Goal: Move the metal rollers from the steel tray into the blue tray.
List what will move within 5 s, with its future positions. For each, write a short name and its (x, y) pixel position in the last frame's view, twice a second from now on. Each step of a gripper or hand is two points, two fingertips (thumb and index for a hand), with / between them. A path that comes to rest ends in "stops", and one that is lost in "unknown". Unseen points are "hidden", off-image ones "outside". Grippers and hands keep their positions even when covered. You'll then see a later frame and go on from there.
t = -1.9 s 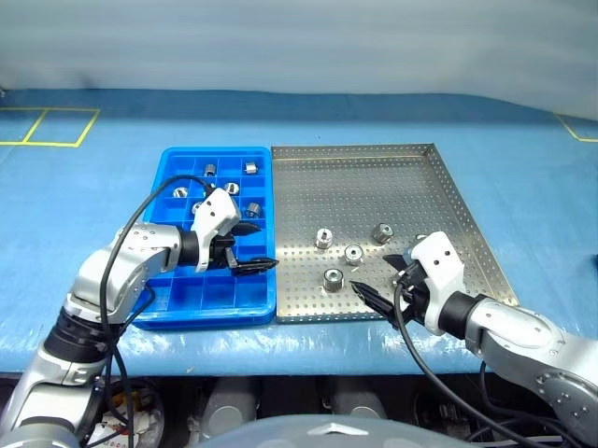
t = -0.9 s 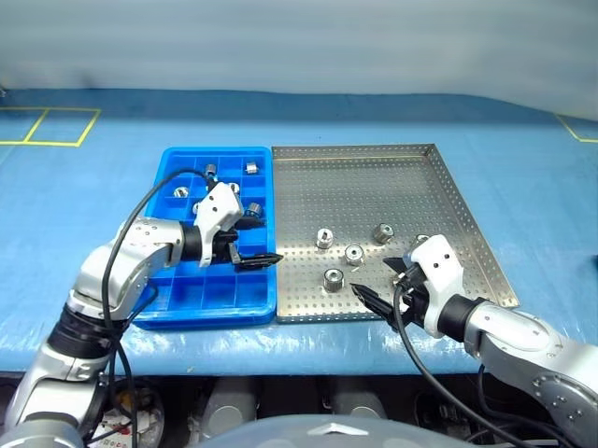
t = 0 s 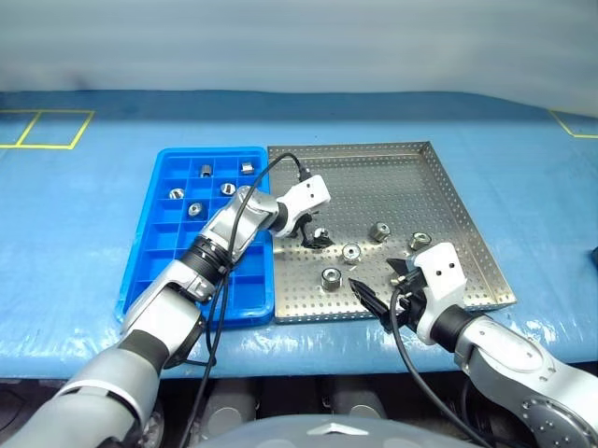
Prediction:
metal roller: (320, 237) (319, 238) (294, 197) (230, 185) hidden hidden hidden hidden (161, 239) stops
metal roller: (331, 279) (330, 279) (330, 279) (338, 280) hidden (349, 283) (341, 281) (333, 279) (331, 278) (330, 280) (319, 251)
metal roller: (351, 254) (351, 253) (351, 254) hidden hidden (370, 259) (361, 257) (354, 254) stops
metal roller: (379, 232) (379, 232) (380, 232) hidden (403, 242) hidden (384, 234) (382, 233) stops
metal roller: (420, 242) (419, 241) hidden (436, 252) (440, 254) (443, 256) (431, 248) (422, 243) stops
left gripper: (323, 217)/(335, 244) (323, 229)/(332, 248) (297, 188)/(310, 201) (227, 178)/(246, 184) (184, 202)/(204, 205) (195, 193)/(231, 199) (262, 186)/(295, 208) (312, 209)/(327, 242) (330, 242)/(334, 278) (335, 262)/(335, 291) (320, 240)/(324, 262)
right gripper: (349, 278)/(386, 259) (348, 275)/(386, 256) (336, 266)/(373, 243) (313, 261)/(345, 230) (299, 264)/(326, 229) (306, 266)/(333, 231) (335, 269)/(368, 240) (355, 272)/(393, 248) (362, 272)/(404, 251) (363, 270)/(406, 249) (355, 263)/(398, 240)

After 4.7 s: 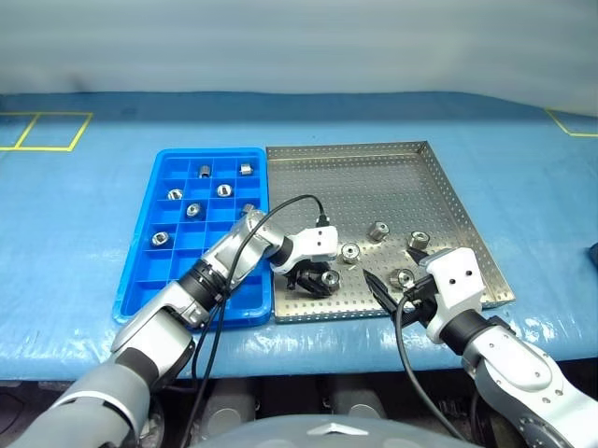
metal roller: (160, 240) (160, 240) hidden hidden hidden (189, 228) (168, 238) (158, 244) (156, 245) (161, 242) (190, 229)
metal roller: (330, 281) (311, 231) (239, 221) (212, 232) (216, 252) hidden hidden (181, 273) (179, 273) (183, 271) (208, 259)
metal roller: (350, 253) (350, 253) hidden hidden (376, 261) hidden (355, 255) (348, 252) (346, 252) (325, 200) (249, 221)
metal roller: (378, 231) (378, 231) (397, 239) (407, 245) (407, 245) (406, 243) (385, 234) (376, 231) (374, 230) (377, 231) (407, 244)
metal roller: (419, 241) (419, 241) (438, 253) (448, 259) (448, 259) (447, 258) (425, 245) (415, 240) (413, 238) (418, 240) (447, 259)
left gripper: (333, 269)/(332, 293) (311, 221)/(319, 242) (232, 215)/(250, 227) (200, 222)/(228, 235) (199, 233)/(238, 253) (268, 202)/(299, 226) (330, 223)/(349, 257) (344, 239)/(363, 268) (346, 245)/(360, 262) (326, 191)/(343, 205) (244, 213)/(266, 225)
right gripper: (363, 269)/(406, 248) (350, 259)/(392, 235) (302, 261)/(331, 227) (276, 269)/(299, 231) (278, 280)/(299, 240) (306, 274)/(335, 240) (360, 288)/(400, 267) (367, 288)/(411, 273) (361, 284)/(405, 266) (331, 266)/(368, 239) (288, 275)/(310, 238)

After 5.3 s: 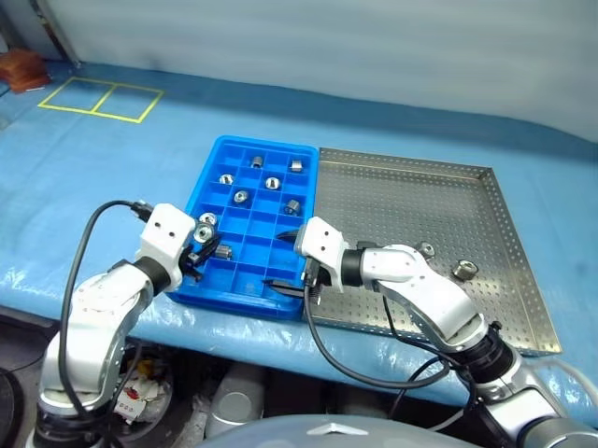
metal roller: (207, 221) (245, 212) (252, 209) (241, 210) (231, 212) hidden (148, 247) (142, 251) (140, 252) (139, 253) (145, 249)
metal roller: (222, 252) (257, 243) (263, 241) (253, 242) (244, 245) (205, 259) (176, 273) (167, 280) (165, 281) (164, 281) hidden
metal roller: (204, 233) (194, 245) (215, 243) (220, 252) (209, 258) hidden (136, 302) (131, 308) (130, 309) (130, 309) (135, 305)
metal roller: (424, 252) (461, 278) (470, 284) (459, 276) (448, 267) (401, 243) (371, 230) (360, 225) (356, 222) (353, 217) (362, 221)
metal roller: (465, 271) (504, 304) (513, 312) (502, 301) (491, 292) hidden (403, 234) (397, 232) (396, 231) (395, 231) hidden
metal roller: hidden hidden hidden hidden hidden (411, 286) (393, 275) (383, 270) (382, 269) (382, 269) (387, 273)
left gripper: (195, 227)/(221, 237) (185, 238)/(212, 245) (206, 235)/(231, 245) (208, 237)/(242, 256) (229, 196)/(263, 225) (297, 174)/(323, 208) (345, 188)/(367, 219) (352, 209)/(371, 227) (350, 211)/(367, 223) (348, 207)/(363, 217) (325, 201)/(345, 217)
right gripper: (263, 281)/(275, 237) (255, 289)/(266, 243) (263, 292)/(273, 245) (267, 285)/(282, 241) (289, 281)/(309, 239) (352, 257)/(393, 235) (400, 262)/(454, 257) (411, 262)/(467, 262) (405, 257)/(461, 256) (398, 252)/(452, 250) (378, 231)/(425, 226)

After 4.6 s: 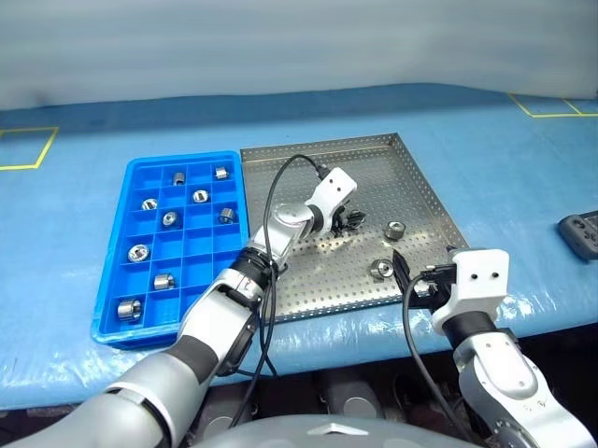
metal roller: (138, 253) (147, 248) (154, 245) (154, 245) (154, 245) (169, 236) (190, 227) (197, 224) hidden (185, 229) (165, 238)
metal roller: (163, 282) hidden hidden hidden hidden hidden (211, 257) (213, 255) hidden hidden (182, 271)
metal roller: (129, 310) (136, 303) (141, 299) (142, 299) (142, 299) hidden hidden hidden hidden hidden (148, 294)
metal roller: (356, 219) (364, 221) (369, 223) (370, 222) (368, 221) (323, 196) (280, 204) (264, 214) (257, 224) (244, 234) (224, 237)
metal roller: (395, 231) hidden (412, 238) (411, 241) (411, 242) (427, 251) (447, 263) (456, 270) (456, 270) (449, 265) hidden
metal roller: (381, 269) (388, 275) hidden hidden hidden hidden (429, 298) (432, 301) (433, 302) hidden (402, 282)
left gripper: (350, 207)/(366, 216) (318, 200)/(339, 218) (300, 201)/(324, 227) (304, 214)/(327, 242) (296, 213)/(320, 238) (252, 202)/(281, 223) (219, 215)/(252, 231) (213, 222)/(247, 237) (230, 213)/(262, 231) (261, 210)/(291, 231) (300, 222)/(325, 249)
right gripper: (393, 248)/(448, 246) (374, 227)/(420, 221) (358, 214)/(395, 205) (354, 216)/(384, 210) (355, 219)/(378, 212) (313, 196)/(331, 187) (269, 205)/(287, 195) (253, 217)/(272, 205) (266, 209)/(292, 194) (311, 196)/(348, 184) (379, 210)/(423, 203)

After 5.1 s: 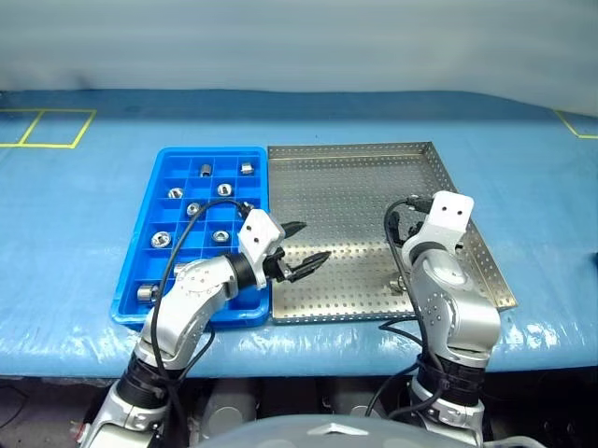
metal roller: (161, 240) (160, 241) (160, 241) (167, 238) (173, 234) hidden hidden (186, 228) (182, 230) (178, 232) (158, 242)
metal roller: (221, 237) (221, 239) (221, 239) (228, 237) (234, 235) (241, 233) (243, 233) (245, 232) hidden hidden (217, 240)
metal roller: hidden (425, 249) (428, 250) (382, 230) (336, 211) (295, 209) (281, 230) (266, 244) (265, 250) (263, 257) hidden
left gripper: (307, 225)/(332, 252) (321, 231)/(345, 261) (321, 234)/(345, 266) (292, 228)/(318, 256) (263, 222)/(292, 246) (239, 222)/(267, 245) (235, 231)/(263, 254) (236, 235)/(263, 260) (250, 231)/(276, 257) (265, 226)/(290, 254) (300, 237)/(320, 268)
right gripper: (392, 213)/(438, 207) (413, 231)/(451, 228) (418, 244)/(439, 243) (371, 227)/(392, 223) (324, 211)/(345, 203) (283, 214)/(305, 201) (270, 236)/(291, 221) (260, 246)/(282, 231) (281, 240)/(308, 227) (302, 234)/(334, 222) (355, 262)/(387, 247)

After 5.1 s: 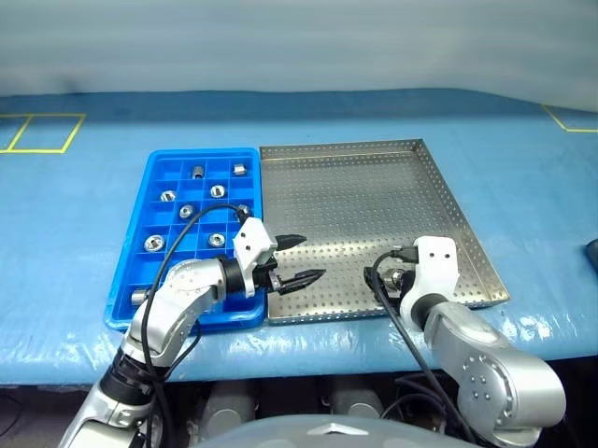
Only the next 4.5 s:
metal roller: (154, 244) (153, 244) (156, 243) (164, 239) (190, 227) (222, 215) (240, 211) (238, 211) (219, 216) (196, 223)
metal roller: hidden (176, 274) (179, 273) (186, 269) (208, 259) (235, 248) (251, 243) (250, 243) (235, 245) (240, 230)
metal roller: (141, 298) (141, 298) (144, 296) (147, 294) hidden (201, 260) (217, 253) (216, 253) hidden hidden
metal roller: (217, 240) (215, 241) (218, 240) (226, 238) (248, 232) (278, 227) (293, 227) (287, 219) (248, 225) (243, 215)
metal roller: hidden hidden hidden hidden (267, 256) hidden hidden (310, 254) (297, 253) (278, 254)
metal roller: (395, 279) (397, 277) (396, 275) (373, 254) (313, 237) (270, 255) (270, 270) (271, 277) (257, 284) (239, 289)
left gripper: (307, 239)/(326, 271) (313, 248)/(330, 283) (311, 244)/(330, 277) (280, 232)/(304, 260) (220, 235)/(249, 257) (192, 243)/(226, 263) (202, 236)/(235, 257) (214, 233)/(244, 256) (230, 231)/(257, 257) (239, 231)/(265, 256)
right gripper: (365, 268)/(398, 252) (378, 277)/(407, 262) (382, 273)/(405, 264) (360, 258)/(380, 242) (299, 245)/(320, 227) (256, 264)/(276, 244) (255, 282)/(277, 255) (264, 293)/(287, 258) (285, 287)/(311, 256) (299, 281)/(329, 256)
human hand: outside outside outside outside outside (548, 280)/(536, 268) (358, 229)/(351, 216) (288, 224)/(283, 208) (252, 233)/(243, 216) (248, 220)/(244, 203)

